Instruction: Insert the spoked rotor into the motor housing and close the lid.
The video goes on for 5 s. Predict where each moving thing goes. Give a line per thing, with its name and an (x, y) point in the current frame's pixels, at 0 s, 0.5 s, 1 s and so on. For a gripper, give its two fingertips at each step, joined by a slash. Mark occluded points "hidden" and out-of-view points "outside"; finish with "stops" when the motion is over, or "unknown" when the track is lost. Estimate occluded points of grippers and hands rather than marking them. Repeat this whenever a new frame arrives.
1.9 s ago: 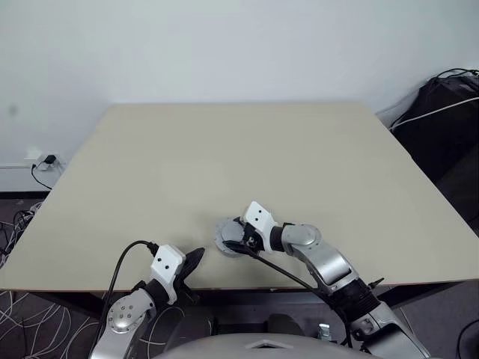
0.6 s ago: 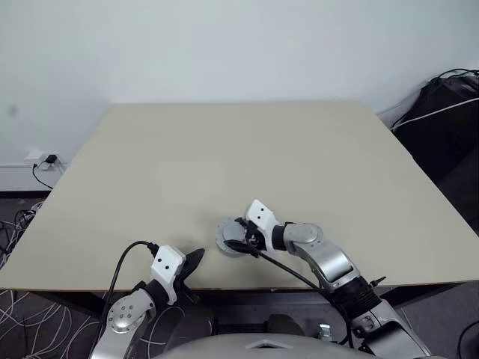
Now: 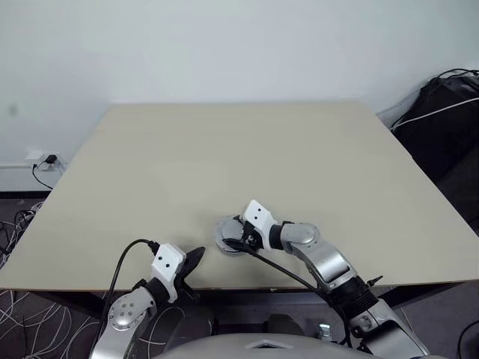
left gripper: (205, 247)/(204, 249) (205, 246)/(204, 248) (205, 231)/(204, 234) (206, 216)/(204, 220) (217, 223)/(214, 227) (222, 229)/(219, 233) stops
right gripper: (222, 239)/(233, 218) (225, 242)/(235, 219) (224, 242)/(234, 219) (223, 242)/(233, 219) (222, 242)/(233, 219) (226, 240)/(238, 219) (234, 235)/(250, 220) (243, 230)/(262, 220) (243, 226)/(259, 225) (239, 232)/(247, 237) (238, 234)/(245, 241)

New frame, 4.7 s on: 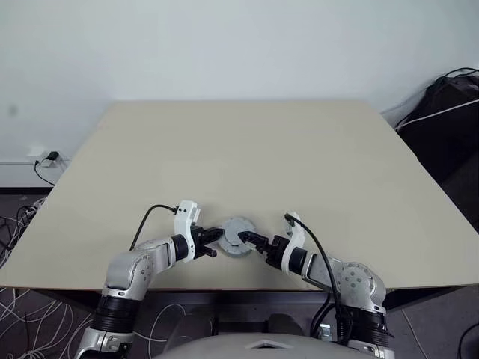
grey round lid: (237, 234) (235, 234) (232, 233) (229, 233) (228, 233) (230, 225) (232, 207) (222, 211) (213, 226) (207, 232) (205, 227)
grey motor housing: (237, 239) (235, 238) (232, 238) (229, 239) (228, 239) (230, 231) (232, 213) (223, 217) (213, 232) (208, 238) (206, 233)
left gripper: (225, 230)/(222, 234) (222, 229)/(219, 234) (219, 229)/(216, 233) (216, 228)/(214, 233) (219, 219)/(213, 242) (215, 216)/(208, 243) (203, 221)/(201, 234) (202, 219)/(202, 237) (206, 218)/(206, 237) (209, 220)/(207, 234) (207, 218)/(206, 228)
right gripper: (238, 233)/(245, 241) (238, 234)/(245, 241) (239, 234)/(245, 242) (239, 236)/(245, 244) (238, 236)/(245, 245) (241, 228)/(247, 237) (244, 211)/(247, 220) (235, 214)/(239, 224) (226, 229)/(231, 239) (222, 234)/(228, 245) (220, 229)/(226, 238)

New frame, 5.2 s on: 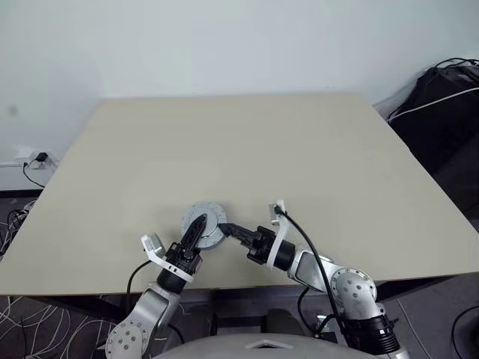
grey round lid: (204, 224) (179, 212) (162, 202) (167, 194) (172, 185) (167, 193) (166, 196) (167, 195) stops
grey motor housing: (204, 228) (180, 215) (162, 205) (168, 197) (173, 188) (167, 196) (166, 200) (167, 200) stops
left gripper: (206, 214)/(205, 223) (180, 203)/(180, 212) (163, 193)/(164, 200) (169, 184)/(170, 193) (174, 176)/(176, 186) (173, 186)/(172, 204) (171, 219)/(176, 225) (163, 238)/(191, 243) (161, 232)/(190, 237) (158, 225)/(189, 232) (158, 221)/(189, 229)
right gripper: (218, 225)/(224, 232) (235, 236)/(256, 218) (242, 239)/(265, 219) (242, 240)/(265, 221) (242, 242)/(264, 222) (240, 242)/(262, 224) (241, 241)/(263, 223) (248, 234)/(273, 218) (255, 233)/(281, 218) (262, 232)/(290, 218) (266, 231)/(294, 218)

